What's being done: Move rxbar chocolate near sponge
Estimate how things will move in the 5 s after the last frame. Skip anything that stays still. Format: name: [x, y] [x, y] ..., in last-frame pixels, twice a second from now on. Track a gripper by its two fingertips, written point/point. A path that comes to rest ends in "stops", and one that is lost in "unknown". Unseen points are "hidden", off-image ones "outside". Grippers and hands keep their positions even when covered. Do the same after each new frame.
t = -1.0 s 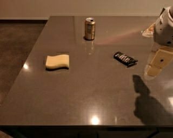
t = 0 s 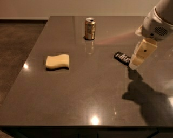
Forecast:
black rxbar chocolate bar: [125, 59] [125, 59] [125, 59] [125, 59] [125, 59] [126, 58] [126, 58] [123, 57] [114, 55] [97, 52] [87, 54]
robot gripper: [132, 67]/[136, 33] [125, 66]/[133, 39] [119, 66]/[129, 44] [118, 67]/[129, 48] [119, 66]/[128, 51] [121, 63]/[126, 55] [122, 62]/[125, 56] [120, 61]/[122, 55] [111, 58]/[114, 53] [95, 55]/[98, 50] [86, 57]/[87, 52]

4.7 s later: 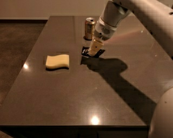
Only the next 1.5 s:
black rxbar chocolate bar: [93, 52] [84, 55] [81, 59] [82, 62]
robot gripper: [91, 55]/[93, 50] [83, 58]/[85, 52] [80, 58]/[82, 52] [79, 60]/[82, 50]

